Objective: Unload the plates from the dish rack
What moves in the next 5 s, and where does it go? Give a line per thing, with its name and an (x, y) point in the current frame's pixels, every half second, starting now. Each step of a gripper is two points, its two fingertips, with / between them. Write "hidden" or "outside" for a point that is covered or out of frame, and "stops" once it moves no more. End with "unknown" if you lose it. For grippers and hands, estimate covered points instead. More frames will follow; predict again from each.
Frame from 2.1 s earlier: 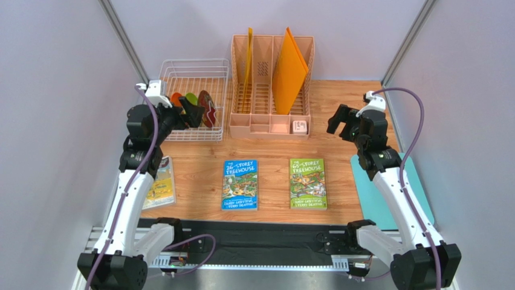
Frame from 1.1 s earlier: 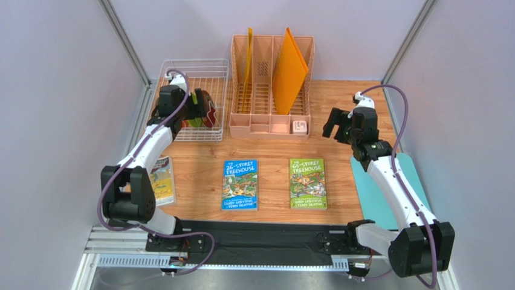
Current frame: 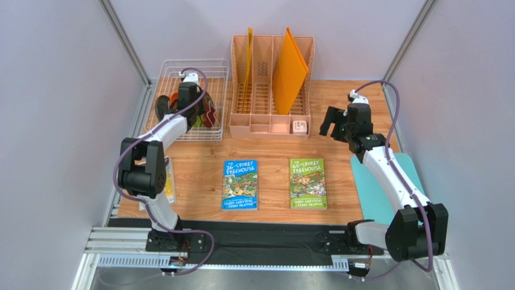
dark red floral plate: (207, 108) (206, 106) (218, 106) (246, 121) (266, 135) (274, 132) (317, 121) (344, 124) (336, 127) (335, 130) (336, 134)
robot's left gripper: (198, 106)/(200, 105) (201, 104)/(203, 104) (196, 98)/(198, 98) (242, 124)/(244, 124) (255, 132)/(256, 131) (256, 130)/(257, 129) (238, 128)/(254, 129) (203, 117)/(226, 118) (201, 121)/(224, 120) (199, 121)/(222, 121) (194, 118)/(217, 117)
robot's right gripper: (322, 128)/(343, 133) (322, 129)/(344, 134) (318, 128)/(339, 133) (280, 139)/(296, 141) (276, 143)/(289, 145) (278, 141)/(278, 141) (322, 132)/(323, 132) (350, 134)/(351, 135) (341, 135)/(342, 136) (341, 136)/(344, 139) (343, 143)/(352, 151)

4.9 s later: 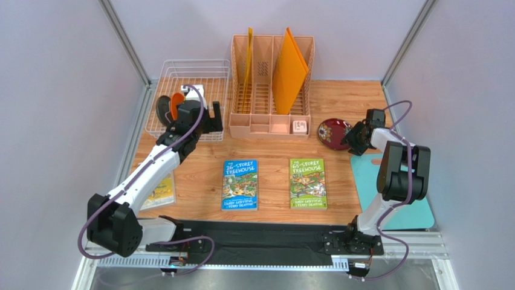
lime green plate: (193, 109) (193, 109) (194, 109) (195, 109) (190, 102) (205, 100) (246, 126) (265, 134) (296, 120) (343, 120) (336, 125)
robot's left gripper: (196, 119)/(219, 118) (186, 114)/(208, 112) (179, 110)/(198, 107) (187, 113)/(190, 112) (182, 114)/(182, 114) (185, 106)/(185, 106) (244, 137)/(244, 137) (255, 138)/(255, 138) (241, 137)/(257, 137) (191, 113)/(215, 110) (181, 119)/(204, 116)
robot's right gripper: (342, 144)/(350, 151) (345, 137)/(356, 145) (348, 130)/(359, 138) (345, 133)/(357, 141) (342, 140)/(354, 147) (336, 135)/(348, 142) (294, 141)/(307, 144) (277, 141)/(284, 144) (297, 133)/(297, 134) (352, 133)/(352, 133) (345, 134)/(345, 135)

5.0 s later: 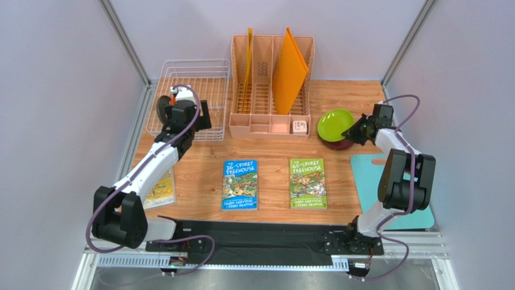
orange plate: (181, 110) (181, 110) (181, 110) (181, 110) (181, 110) hidden (181, 110) (181, 110) (179, 107) (173, 95) (215, 116)
robot's left gripper: (182, 120)/(205, 117) (185, 121)/(208, 119) (187, 122)/(209, 120) (188, 122)/(210, 120) (188, 122)/(210, 120) (180, 118)/(202, 114) (170, 114)/(188, 109) (172, 109)/(176, 108) (168, 105)/(168, 105) (166, 101)/(166, 101) (204, 120)/(204, 120)
robot's right gripper: (344, 135)/(345, 135) (342, 135)/(343, 136) (344, 135)/(344, 136) (345, 138)/(347, 140) (342, 139)/(351, 147) (347, 133)/(357, 142) (345, 127)/(356, 135) (347, 132)/(352, 136) (324, 133)/(335, 137) (277, 131)/(289, 131) (243, 132)/(252, 132)

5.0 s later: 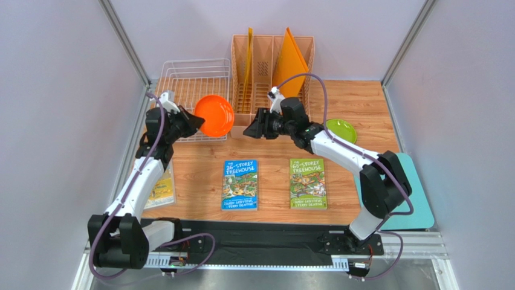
orange plate: (214, 116) (225, 121) (256, 120) (336, 115) (344, 124) (339, 126) (336, 127) (336, 130) stops
robot's left gripper: (203, 120)/(203, 120) (216, 125)/(216, 125) (202, 126)/(218, 121) (177, 120)/(198, 113) (171, 121)/(193, 116) (173, 121)/(195, 116) (174, 121)/(196, 116) (174, 121)/(196, 116) (162, 118)/(183, 112) (155, 114)/(173, 107) (159, 112)/(165, 109)
robot's right gripper: (245, 132)/(254, 132) (231, 126)/(237, 127) (265, 125)/(266, 125) (350, 121)/(351, 122) (347, 135)/(348, 135) (341, 131)/(343, 133) (337, 129)/(342, 135) (345, 134)/(352, 140) stops

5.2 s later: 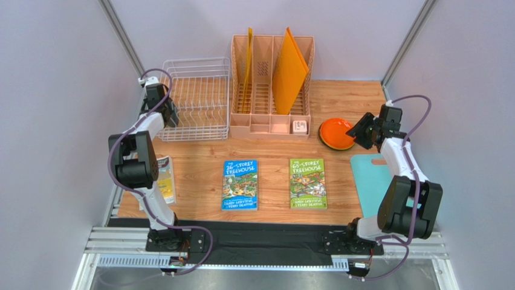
dark grey plate: (169, 111) (165, 106) (164, 99) (197, 106) (243, 127) (263, 138) (268, 139) (280, 134) (316, 133) (341, 129) (340, 128)
robot's left gripper: (161, 111)/(164, 110) (161, 113)/(165, 112) (151, 102)/(153, 101) (189, 108)/(192, 107) (238, 126)/(239, 125) (257, 138)/(259, 138) (257, 135)/(259, 134) (260, 133)/(268, 131) (235, 128)/(253, 129) (202, 122)/(225, 124) (203, 125)/(226, 127)
robot's right gripper: (348, 133)/(355, 139) (347, 133)/(354, 139) (345, 135)/(353, 140) (331, 126)/(340, 131) (295, 132)/(303, 135) (277, 134)/(284, 137) (277, 134)/(277, 134) (282, 137)/(283, 137) (346, 129)/(346, 129) (355, 131)/(356, 132) (353, 129)/(353, 130)

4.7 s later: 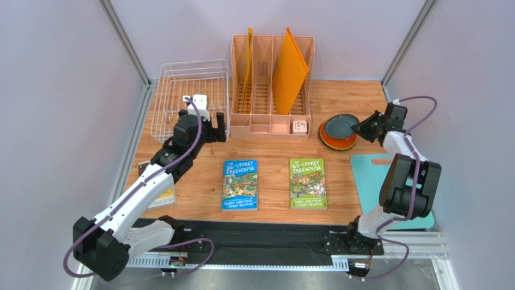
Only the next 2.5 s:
robot's left gripper: (201, 123)/(225, 125) (203, 125)/(226, 127) (204, 125)/(227, 127) (205, 129)/(228, 131) (197, 126)/(221, 127) (186, 141)/(210, 140)
robot's right gripper: (355, 129)/(355, 129) (350, 130)/(351, 132) (346, 130)/(351, 136) (353, 129)/(361, 136) (331, 137)/(341, 139) (332, 151)/(344, 152)

